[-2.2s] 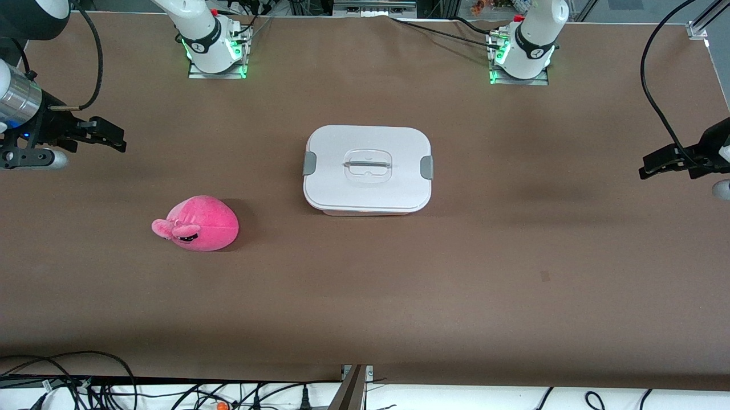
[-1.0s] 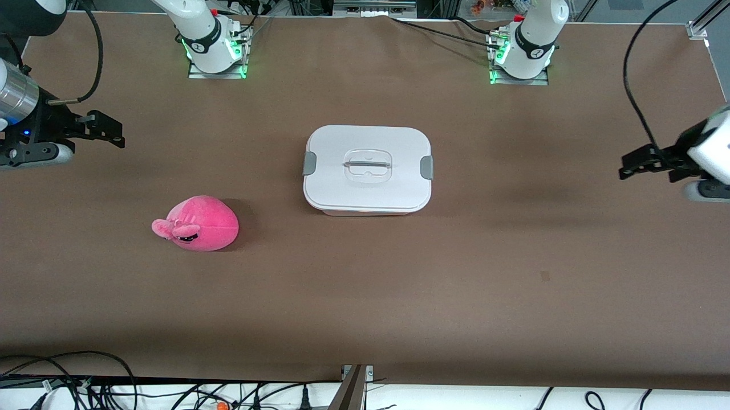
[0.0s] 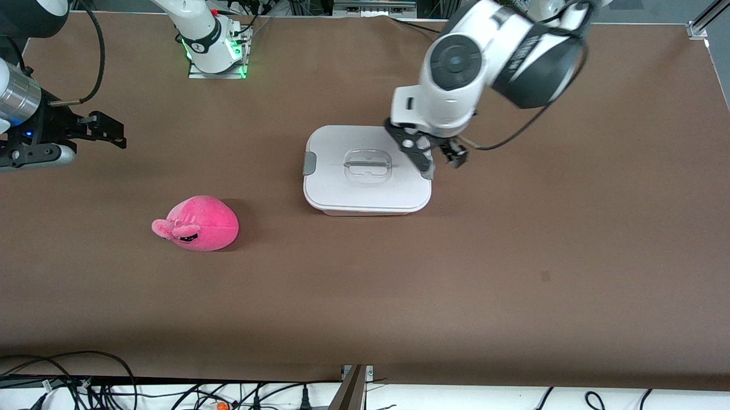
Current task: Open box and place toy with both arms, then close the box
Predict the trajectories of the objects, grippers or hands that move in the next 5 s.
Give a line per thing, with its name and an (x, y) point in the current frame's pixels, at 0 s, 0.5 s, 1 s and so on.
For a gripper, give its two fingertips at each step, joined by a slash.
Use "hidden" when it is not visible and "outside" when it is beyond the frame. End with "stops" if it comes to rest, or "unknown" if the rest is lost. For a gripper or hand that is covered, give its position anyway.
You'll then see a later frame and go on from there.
white box lid with handle: (367, 169) (367, 169) (367, 169) (367, 169) (367, 168) (369, 167) (447, 177) (535, 190) (620, 202) (633, 204) (634, 204)
robot's left gripper: (428, 131)/(454, 159) (381, 147)/(390, 180) (377, 153)/(377, 186) (373, 159)/(375, 190) (370, 161)/(370, 172) (367, 158)/(367, 161) (395, 141)/(395, 144) (554, 183)/(555, 187) (638, 197)/(639, 200) (644, 199)/(644, 202) (648, 199)/(648, 202)
robot's right gripper: (77, 149)/(122, 144) (80, 151)/(125, 146) (80, 152)/(125, 147) (80, 152)/(125, 147) (83, 152)/(127, 147) (85, 153)/(129, 148) (88, 153)/(132, 147) (94, 157)/(138, 151) (124, 197)/(163, 191) (152, 209)/(187, 205) (165, 216)/(197, 213)

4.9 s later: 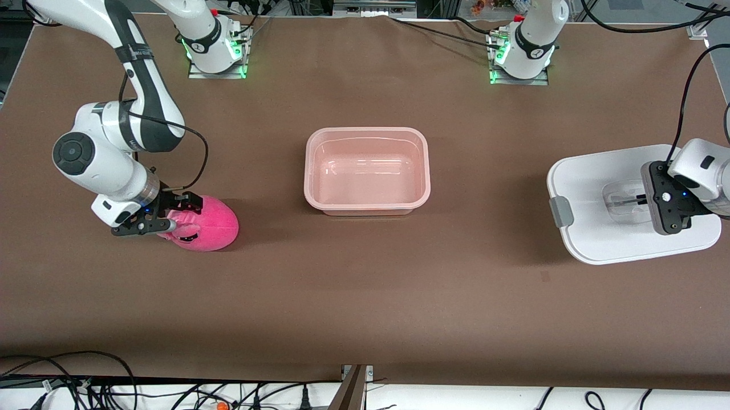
white box lid with handle: (634, 204) (635, 205) (636, 205) (635, 205) (634, 205) (633, 205) (635, 205) (634, 205) (631, 205) (600, 206) (560, 204)
pink plush toy: (198, 223) (200, 224) (200, 221) (225, 201) (272, 171) (322, 151) (343, 159) (343, 167) (346, 174) (360, 179) (373, 179)
robot's left gripper: (647, 199)/(647, 202) (647, 200)/(648, 203) (649, 200)/(650, 203) (650, 200)/(650, 203) (647, 200)/(648, 204) (645, 201)/(646, 204) (648, 200)/(649, 204) (648, 201)/(649, 204) (645, 201)/(645, 204) (626, 201)/(627, 204) (577, 201)/(578, 204)
robot's right gripper: (164, 215)/(197, 211) (178, 219)/(193, 217) (183, 219)/(186, 219) (190, 201)/(193, 200) (261, 164)/(264, 163) (322, 141)/(323, 138) (351, 149)/(352, 147) (347, 161)/(348, 159) (352, 173)/(356, 157) (357, 176)/(366, 148) (291, 199)/(317, 169)

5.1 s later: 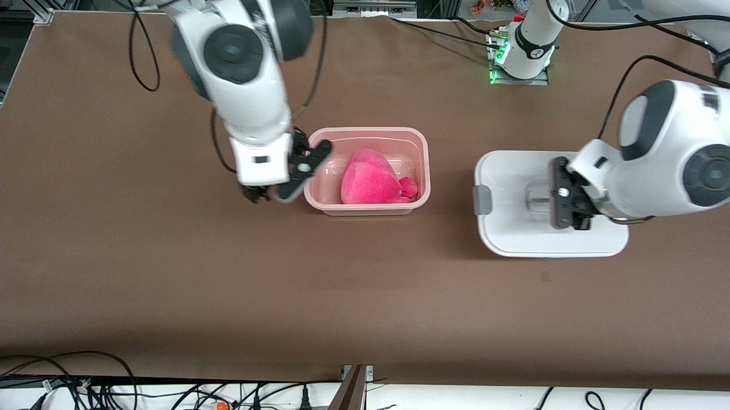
white box lid with handle: (551, 204) (468, 189) (395, 177) (371, 174) (369, 171) stops
robot's left gripper: (563, 200)/(563, 203) (466, 187)/(466, 190) (392, 168)/(392, 171) (374, 167)/(374, 170) (372, 166)/(372, 169) stops
robot's right gripper: (266, 196)/(296, 166) (173, 160)/(216, 138) (87, 119)/(132, 110) (59, 128)/(103, 125) (83, 128)/(129, 128) (80, 133)/(126, 134) (79, 133)/(125, 134) (68, 133)/(114, 134) stops

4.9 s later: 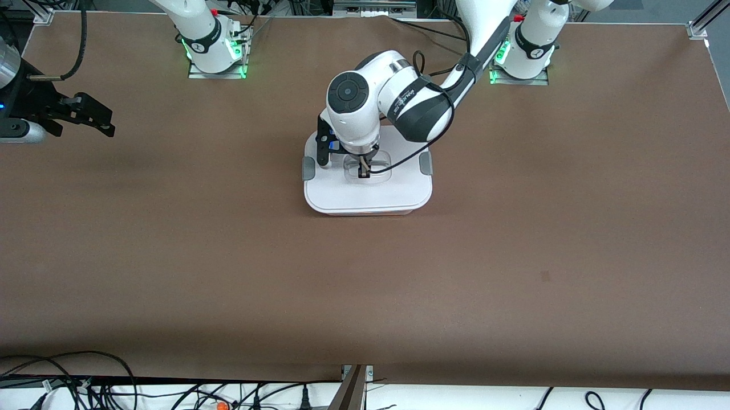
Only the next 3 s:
robot's left gripper: (368, 163)/(368, 165) (369, 163)/(369, 166) (371, 153)/(372, 176) (420, 172)/(437, 208) (519, 220)/(551, 249) (656, 220)/(708, 240) (653, 175)/(703, 178)

